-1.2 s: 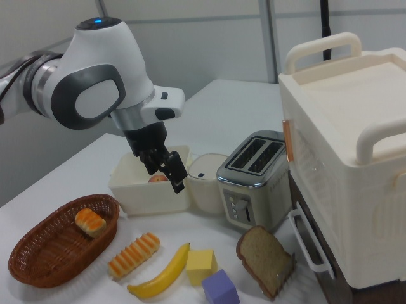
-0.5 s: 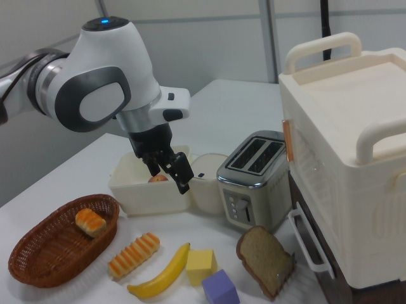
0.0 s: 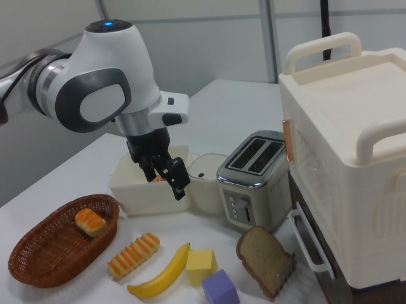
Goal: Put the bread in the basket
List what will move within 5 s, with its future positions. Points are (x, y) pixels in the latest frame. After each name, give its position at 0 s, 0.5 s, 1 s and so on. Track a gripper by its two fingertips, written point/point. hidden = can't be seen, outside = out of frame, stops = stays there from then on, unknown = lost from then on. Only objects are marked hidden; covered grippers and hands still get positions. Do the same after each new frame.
gripper: (180, 196)/(154, 180) (178, 199)/(152, 183) (177, 201)/(150, 184) (159, 217)/(135, 203) (152, 227)/(130, 213) (156, 237)/(137, 224) (149, 249)/(130, 237) (154, 253)/(136, 241) (149, 250)/(129, 238) (143, 251)/(123, 240) (144, 253)/(127, 244)

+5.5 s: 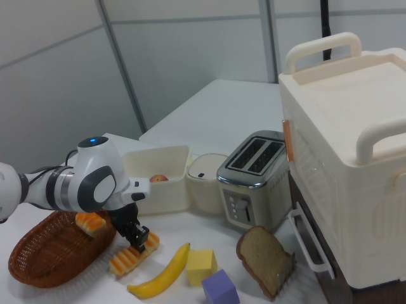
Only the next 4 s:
long striped bread roll: (134, 254) (135, 232) (123, 220) (95, 224) (66, 228) (67, 244) (66, 247) (64, 248) (63, 249)
gripper: (141, 250)/(137, 248) (148, 230)/(145, 229) (132, 211)/(128, 209) (104, 208)/(101, 207) (73, 222)/(69, 221) (70, 231)/(61, 230) (76, 228)/(52, 226) (132, 198)/(112, 189) (185, 198)/(166, 183)

